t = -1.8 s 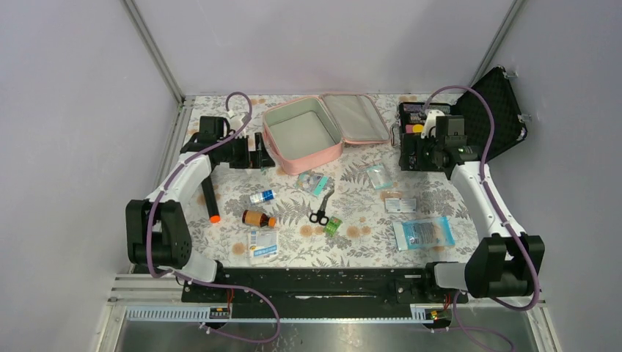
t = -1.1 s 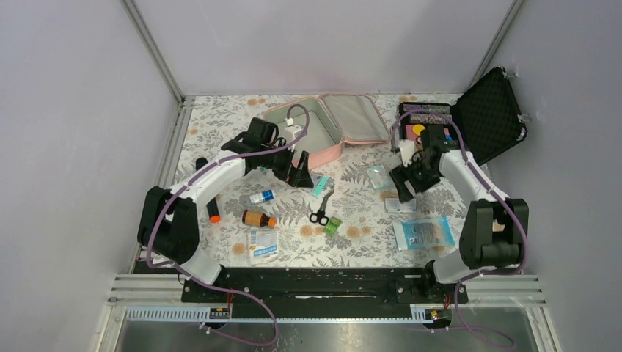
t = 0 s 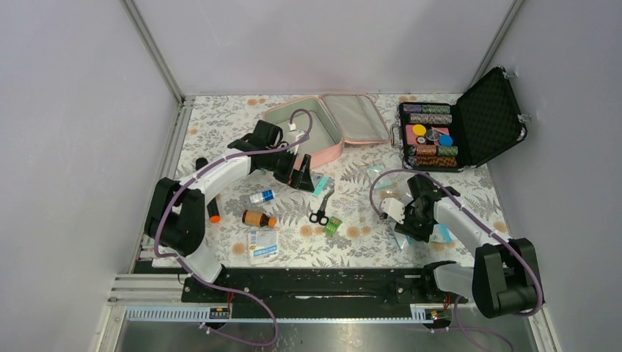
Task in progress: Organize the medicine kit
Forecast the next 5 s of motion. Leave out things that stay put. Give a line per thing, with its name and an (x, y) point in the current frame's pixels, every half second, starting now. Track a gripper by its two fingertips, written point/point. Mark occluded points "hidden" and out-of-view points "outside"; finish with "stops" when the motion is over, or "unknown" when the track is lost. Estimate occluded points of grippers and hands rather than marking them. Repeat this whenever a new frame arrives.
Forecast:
large blue packet: (423, 234) (377, 197) (351, 182) (344, 185) (342, 188) (330, 174) (296, 111) (305, 117) (306, 120) (302, 123) (297, 128)
robot's left gripper: (298, 181)/(314, 190) (311, 176)/(322, 185) (326, 172)/(327, 191) (328, 158)/(323, 184) (338, 173)/(335, 182) (319, 166)/(319, 167) (288, 106)/(289, 105) (297, 116)/(297, 115) (291, 118)/(292, 118) (282, 125)/(295, 114) (267, 99)/(288, 91)
robot's right gripper: (417, 239)/(419, 229) (373, 194)/(375, 189) (350, 181)/(348, 179) (344, 185)/(343, 183) (340, 189)/(339, 188) (354, 193)/(354, 188) (365, 183)/(380, 175) (366, 185)/(382, 178) (367, 186)/(382, 178) (367, 186)/(384, 179) (379, 180)/(401, 171)

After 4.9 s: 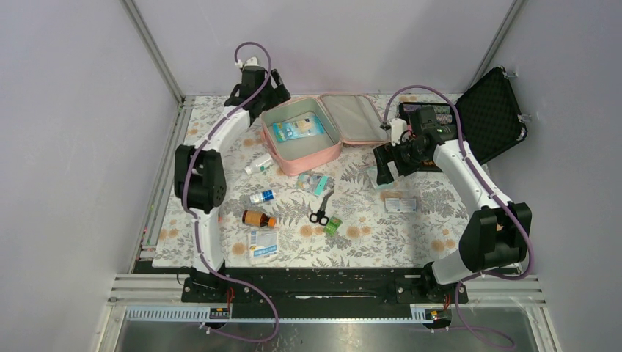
robot's left gripper: (268, 104)/(288, 94) (262, 94)/(286, 100) (266, 144)/(286, 143) (287, 159)/(301, 160) (291, 158)/(304, 159) (291, 158)/(304, 159) (290, 158)/(304, 158) (291, 157)/(304, 156) (291, 157)/(304, 156) (289, 153)/(302, 152) (284, 145)/(297, 147)
robot's right gripper: (378, 182)/(399, 173) (373, 158)/(393, 151) (366, 168)/(384, 169) (375, 187)/(389, 184) (380, 180)/(390, 179) (385, 181)/(390, 180) (388, 181)/(388, 181) (373, 186)/(389, 182) (371, 185)/(383, 180) (379, 195)/(387, 190) (383, 195)/(383, 195)

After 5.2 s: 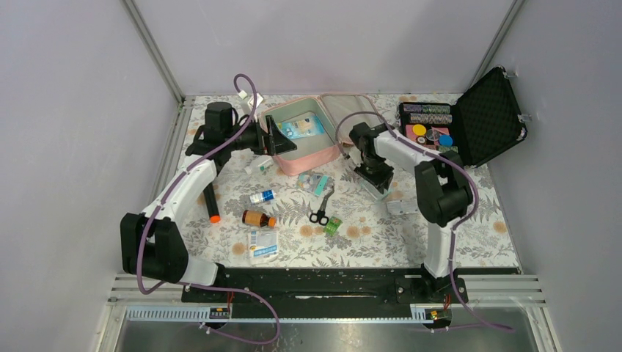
small clear zip bag: (374, 187) (376, 187) (376, 187) (375, 190) (368, 192) (344, 170) (330, 151) (333, 138) (310, 125) hidden hidden
robot's left gripper: (282, 144)/(296, 146) (276, 148)/(291, 154) (274, 153)/(289, 158) (274, 152)/(288, 156) (275, 152)/(289, 156) (314, 159)/(324, 162) (325, 161)/(331, 162) (326, 140)/(326, 140) (292, 128)/(293, 128) (297, 120)/(298, 121) (292, 113)/(295, 131)
robot's right gripper: (382, 193)/(386, 189) (376, 183)/(385, 169) (381, 188)/(387, 176) (387, 198)/(389, 195) (384, 196)/(384, 196) (350, 176)/(350, 176) (335, 173)/(335, 173) (340, 178)/(347, 176) (361, 181)/(369, 176) (371, 182)/(381, 176) (386, 187)/(402, 181)

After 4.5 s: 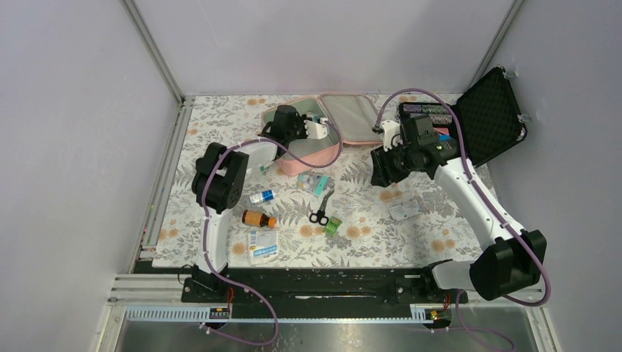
silvery white sachet: (404, 210) (404, 210) (404, 210) (404, 210) (401, 202) (387, 183) (373, 169) (364, 166) (341, 155) (298, 101) (302, 115)
robot's left gripper: (298, 120)/(298, 121) (290, 112)/(294, 130) (282, 114)/(297, 130) (297, 157)/(309, 161) (296, 153)/(307, 155) (314, 163)/(324, 164) (343, 171)/(355, 171) (358, 171)/(363, 169) (331, 161)/(332, 160) (291, 108)/(292, 108) (295, 119)/(297, 118)
robot's right gripper: (372, 182)/(382, 177) (389, 190)/(405, 183) (403, 212)/(423, 201) (407, 212)/(423, 202) (414, 215)/(416, 213) (394, 169)/(394, 169) (378, 168)/(378, 168) (374, 168)/(374, 168) (375, 170)/(398, 159) stops

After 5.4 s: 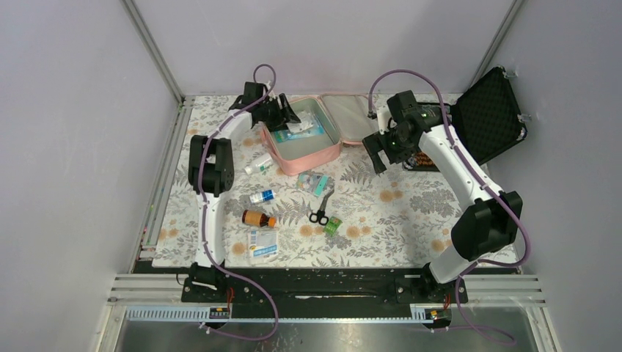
large blue packet: (297, 128) (295, 130) (294, 130) (289, 129) (286, 127) stops
small clear zip bag: (302, 123) (300, 124) (299, 124) (294, 124) stops
clear pouch with teal label: (313, 183) (313, 183) (313, 183) (310, 182) (306, 186) (306, 194) (308, 196) (309, 197) (311, 198) (317, 197) (322, 198)
pink medicine case: (325, 132) (321, 132) (320, 132) (316, 131) stops
robot's left gripper: (287, 126)/(299, 120) (249, 102)/(271, 104) (269, 168)/(281, 161) (265, 160)/(276, 156) (264, 160)/(276, 155) (264, 161)/(276, 156) (276, 177)/(289, 173) (283, 195)/(297, 192) (288, 193)/(301, 191) (292, 171)/(300, 186) (316, 180)/(312, 202)
robot's right gripper: (377, 171)/(400, 159) (352, 165)/(371, 161) (329, 176)/(342, 182) (318, 172)/(324, 176) (315, 175)/(318, 177) (321, 188)/(321, 188) (319, 188)/(325, 190) (311, 188)/(317, 191) (313, 192)/(313, 192) (318, 184)/(318, 184) (324, 190)/(324, 190)

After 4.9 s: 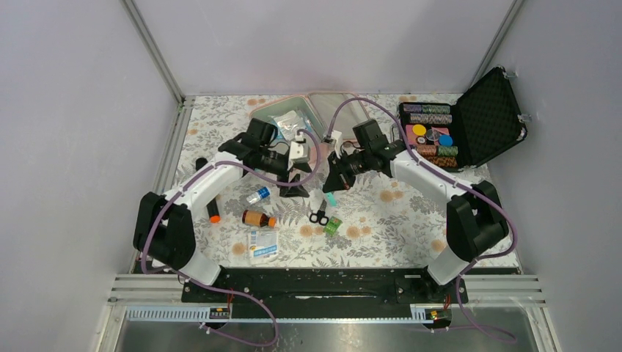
clear pouch with teal label: (322, 198) (323, 197) (312, 178) (279, 126) (272, 127) (270, 135) stops
small blue and white bottle: (258, 195) (258, 195) (258, 195) (258, 195) (258, 195) (258, 195) (258, 195) (259, 196) (261, 197) (260, 200) (274, 165)
robot's left gripper: (312, 172)/(310, 195) (318, 195)/(316, 205) (311, 190)/(311, 193) (280, 127)/(282, 127) (273, 127)/(275, 127) (257, 127)/(272, 124) (240, 123)/(260, 128) (253, 173)/(264, 182) (261, 180)/(270, 190) (259, 191)/(267, 200) (268, 169)/(271, 173)
robot's right gripper: (323, 190)/(323, 190) (323, 191)/(323, 191) (326, 189)/(329, 181) (339, 174)/(346, 166) stops

